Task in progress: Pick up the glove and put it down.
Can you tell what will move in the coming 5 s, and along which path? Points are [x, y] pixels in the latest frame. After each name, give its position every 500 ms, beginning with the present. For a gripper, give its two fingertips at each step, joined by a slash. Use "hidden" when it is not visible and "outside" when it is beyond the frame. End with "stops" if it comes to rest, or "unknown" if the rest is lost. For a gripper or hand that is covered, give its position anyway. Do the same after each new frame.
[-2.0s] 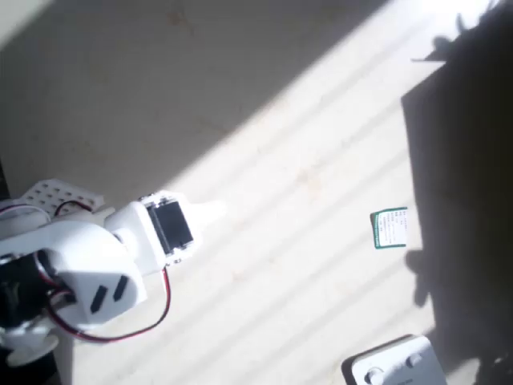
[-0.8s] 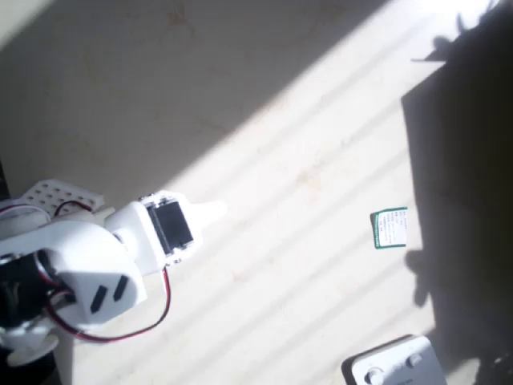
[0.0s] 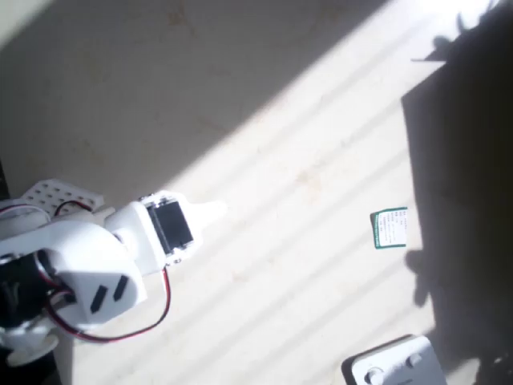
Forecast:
gripper: [219, 211]/[220, 211] [219, 211]/[220, 211] [236, 215]/[236, 215] [328, 135]/[328, 134] outside outside outside outside outside outside outside

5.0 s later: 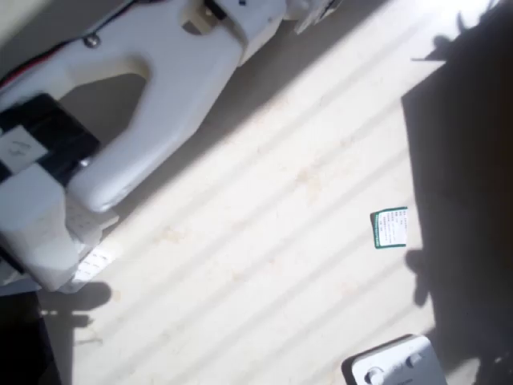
beige knit glove: hidden hidden hidden hidden [471, 92] [475, 193] [445, 263] [427, 256] [423, 251] [425, 249] [426, 247]
gripper: outside outside outside outside [481, 61]/[484, 60] [488, 252]/[490, 252] [408, 295]/[410, 295] [401, 279]/[403, 279] [391, 270]/[392, 270] [394, 271]/[412, 270] [378, 267]/[427, 263]

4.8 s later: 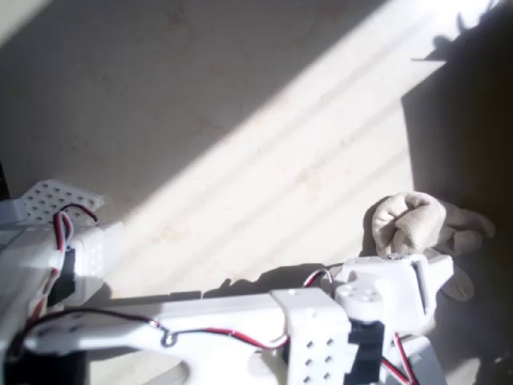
gripper: [382, 268]/[430, 264] [393, 230]/[446, 218] [378, 137]/[429, 112] [368, 126]/[418, 99] [368, 127]/[374, 123] [370, 126]/[370, 126] [379, 123]/[379, 123] [382, 128]/[382, 128] [317, 180]/[317, 180] [257, 195]/[257, 195] [231, 197]/[231, 197]

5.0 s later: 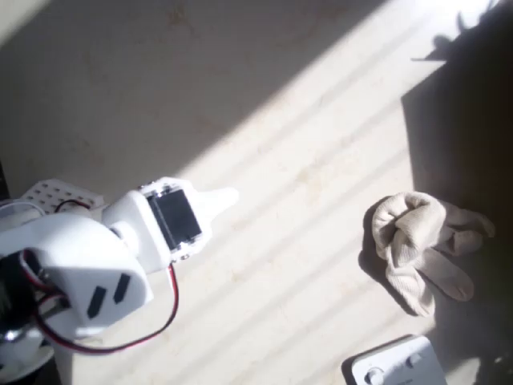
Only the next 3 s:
gripper: [231, 197]/[231, 197] [218, 198]/[218, 198] [223, 196]/[223, 196] [212, 199]/[212, 199] stops

